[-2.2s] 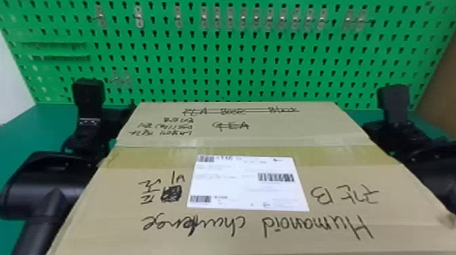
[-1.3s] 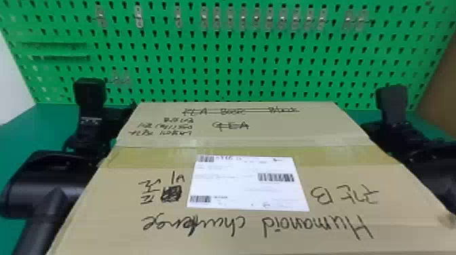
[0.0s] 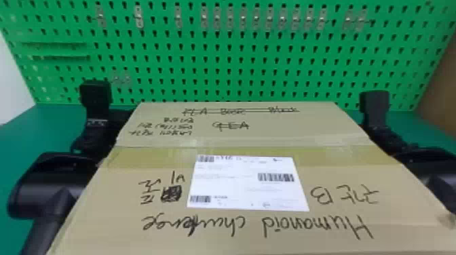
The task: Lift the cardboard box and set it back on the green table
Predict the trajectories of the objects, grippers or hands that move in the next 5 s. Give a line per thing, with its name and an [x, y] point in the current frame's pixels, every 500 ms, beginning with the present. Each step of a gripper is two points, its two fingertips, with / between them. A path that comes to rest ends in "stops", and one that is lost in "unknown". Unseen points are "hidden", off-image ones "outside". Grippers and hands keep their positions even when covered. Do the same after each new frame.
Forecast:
left gripper: [141, 106]/[98, 107] [141, 107]/[98, 107] [141, 107]/[99, 108] [142, 108]/[100, 108] [143, 110]/[101, 110] [144, 111]/[102, 111] [145, 110]/[103, 109] [145, 108]/[103, 107] [145, 105]/[103, 104] [145, 103]/[103, 102] [144, 98]/[102, 96]
right gripper: [331, 135]/[361, 95] [321, 135]/[352, 96] [317, 135]/[348, 97] [316, 135]/[346, 97] [313, 135]/[343, 96] [311, 135]/[340, 96] [310, 134]/[339, 94] [310, 130]/[339, 90] [311, 125]/[341, 85] [311, 123]/[341, 83] [311, 118]/[342, 78]

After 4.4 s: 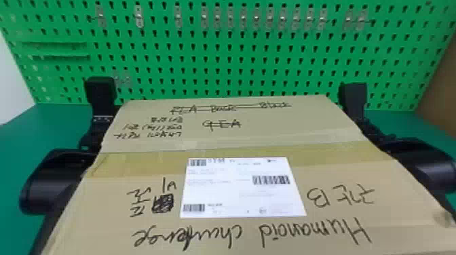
cardboard box: [239, 184] [239, 180] [239, 176] [239, 171] [238, 166] [238, 162] [237, 159] [237, 158] [237, 157] [236, 160] [235, 164]
left gripper: [145, 104]/[103, 103] [145, 99]/[103, 97] [144, 93]/[102, 92] [143, 88]/[101, 85] [141, 80]/[99, 77] [139, 73]/[97, 69] [138, 68]/[96, 64] [138, 66]/[95, 61] [138, 63]/[95, 59] [138, 66]/[96, 62] [140, 72]/[99, 68]
right gripper: [311, 124]/[341, 84] [311, 119]/[342, 79] [311, 113]/[342, 73] [311, 108]/[342, 68] [310, 101]/[341, 60] [309, 94]/[341, 52] [309, 90]/[341, 48] [309, 89]/[341, 46] [309, 87]/[341, 45] [308, 90]/[340, 48] [306, 96]/[337, 55]

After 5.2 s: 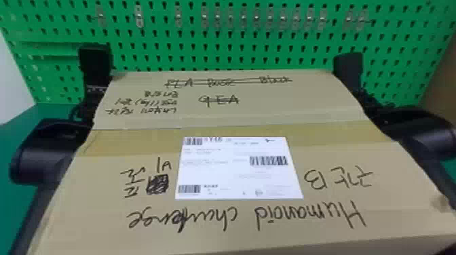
cardboard box: [235, 167] [236, 173] [237, 179] [241, 182] stops
left gripper: [140, 75]/[99, 72] [142, 83]/[100, 80] [143, 89]/[102, 87] [144, 91]/[103, 89] [142, 90]/[102, 88] [137, 89]/[97, 87] [129, 89]/[89, 88] [117, 91]/[76, 90] [110, 91]/[68, 90] stops
right gripper: [305, 99]/[336, 58] [304, 106]/[334, 66] [304, 112]/[334, 73] [309, 115]/[339, 75] [317, 114]/[347, 74] [326, 115]/[357, 75] [339, 117]/[371, 76] [356, 118]/[389, 75] [366, 118]/[401, 75] [372, 119]/[408, 76] [373, 118]/[409, 75]

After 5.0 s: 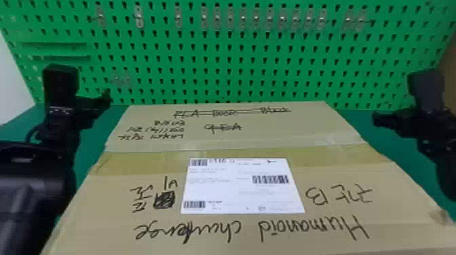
left gripper: [108, 90]/[65, 89] [108, 90]/[65, 88] [108, 90]/[66, 89] [108, 91]/[66, 90] [108, 93]/[66, 93] [108, 103]/[67, 103] [109, 109]/[69, 110] stops
right gripper: [373, 118]/[409, 75] [373, 117]/[409, 74] [373, 117]/[410, 74] [374, 117]/[410, 75] [374, 119]/[410, 78] [371, 128]/[406, 90] [367, 135]/[400, 98] [363, 138]/[396, 100] stops

